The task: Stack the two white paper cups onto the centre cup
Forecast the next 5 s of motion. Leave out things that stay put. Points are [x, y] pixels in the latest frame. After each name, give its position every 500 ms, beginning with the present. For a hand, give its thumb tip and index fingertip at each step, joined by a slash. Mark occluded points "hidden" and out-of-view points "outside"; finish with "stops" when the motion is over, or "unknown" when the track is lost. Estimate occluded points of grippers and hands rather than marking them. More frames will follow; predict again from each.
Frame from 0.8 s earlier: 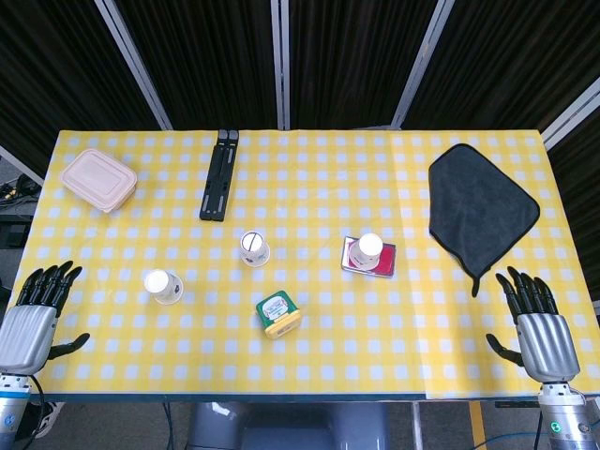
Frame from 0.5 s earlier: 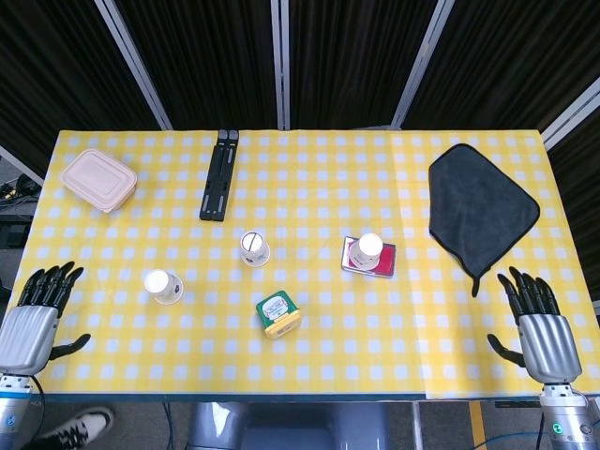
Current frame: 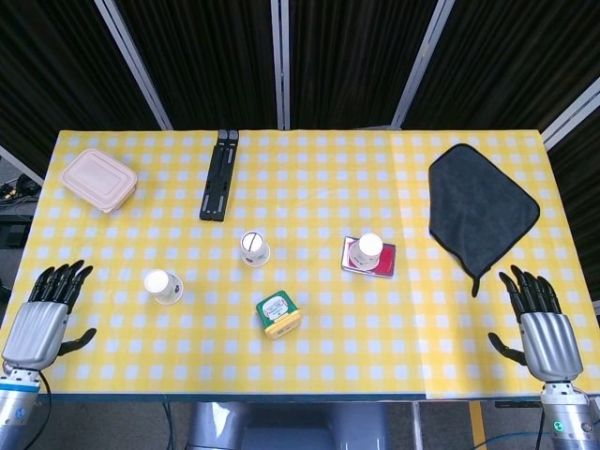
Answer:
white paper cup: [163, 286] [163, 286] [164, 286] [165, 288] [172, 272] [223, 236] [246, 238] [254, 246] stops
left robot hand: [96, 330]/[93, 266] [122, 309]/[130, 272] [140, 304]/[149, 270] [156, 298]/[166, 271] [162, 283]/[172, 255] [211, 247]/[225, 219] [235, 246]/[250, 221] [241, 257]/[261, 212] [198, 268]/[210, 211] [156, 278]/[156, 214] [138, 281]/[133, 217]
right robot hand: [489, 334]/[500, 273] [493, 332]/[505, 271] [495, 331]/[509, 270] [497, 330]/[513, 269] [502, 327]/[518, 266] [517, 320]/[538, 260] [534, 316]/[561, 256] [532, 317]/[558, 258] [527, 305]/[548, 250] [484, 281]/[492, 232] [420, 265]/[416, 221]

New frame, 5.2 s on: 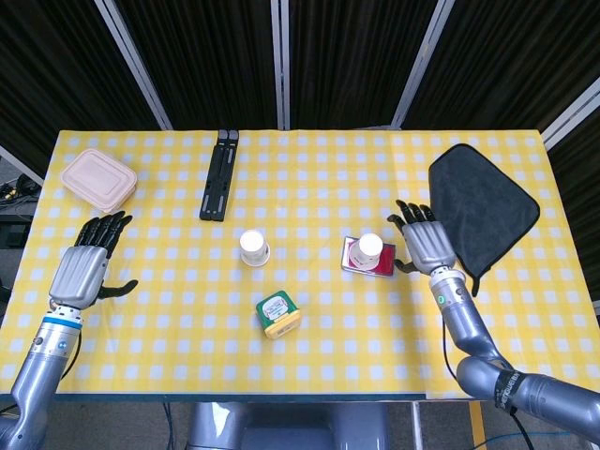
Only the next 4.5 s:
white paper cup: [367, 251] [366, 251] [364, 250] [335, 241] [291, 240] [268, 239] [255, 236] [251, 241] stops
left robot hand: [137, 281]/[132, 217] [138, 281]/[132, 217] [136, 281]/[131, 215] [131, 278]/[124, 212] [126, 276]/[116, 210] [123, 274]/[112, 208] stops
right robot hand: [395, 262]/[388, 219] [379, 260]/[371, 224] [370, 258]/[363, 229] [344, 249]/[337, 221] [299, 248]/[292, 221] [279, 247]/[270, 220] [266, 245]/[257, 217] [262, 249]/[251, 217] [267, 250]/[255, 208] [277, 248]/[265, 202]

